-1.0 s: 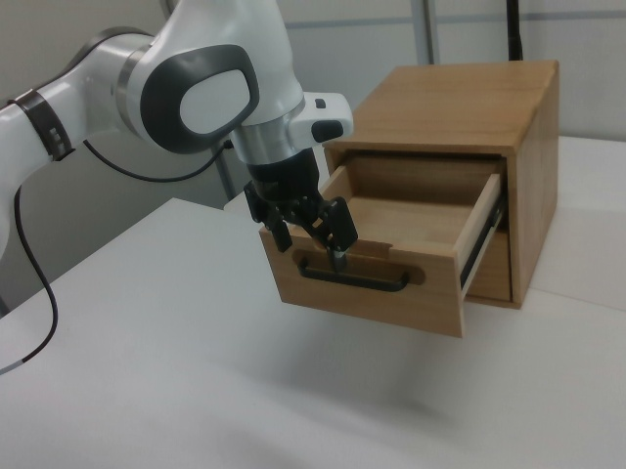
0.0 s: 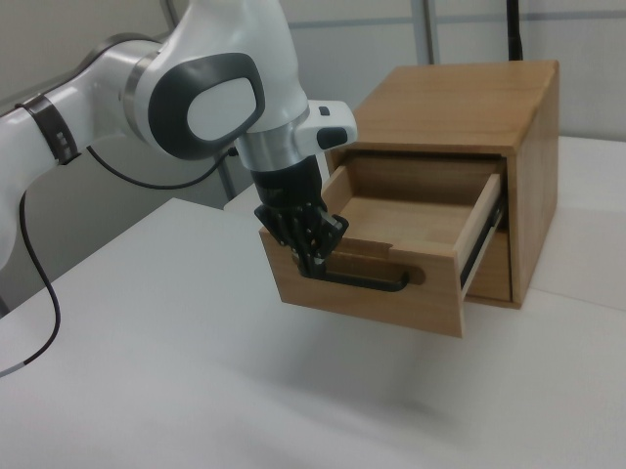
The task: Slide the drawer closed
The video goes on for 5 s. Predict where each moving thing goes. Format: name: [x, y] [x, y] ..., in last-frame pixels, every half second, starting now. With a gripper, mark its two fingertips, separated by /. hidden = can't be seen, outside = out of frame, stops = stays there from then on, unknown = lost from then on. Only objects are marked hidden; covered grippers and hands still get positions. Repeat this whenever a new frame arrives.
wooden drawer with black handle: [389, 242] [391, 241] [392, 239] [399, 229] [412, 213] [423, 198] [430, 188] [434, 183] [437, 178] stops
gripper: [323, 274]/[313, 270] [322, 294]/[321, 294] [334, 305]/[334, 305] [361, 284]/[360, 283] [372, 262]/[371, 262] [389, 235]/[389, 235] [404, 217]/[404, 217] [400, 197]/[400, 197] [396, 198]/[396, 198] [362, 219]/[362, 219] [316, 246]/[316, 246]

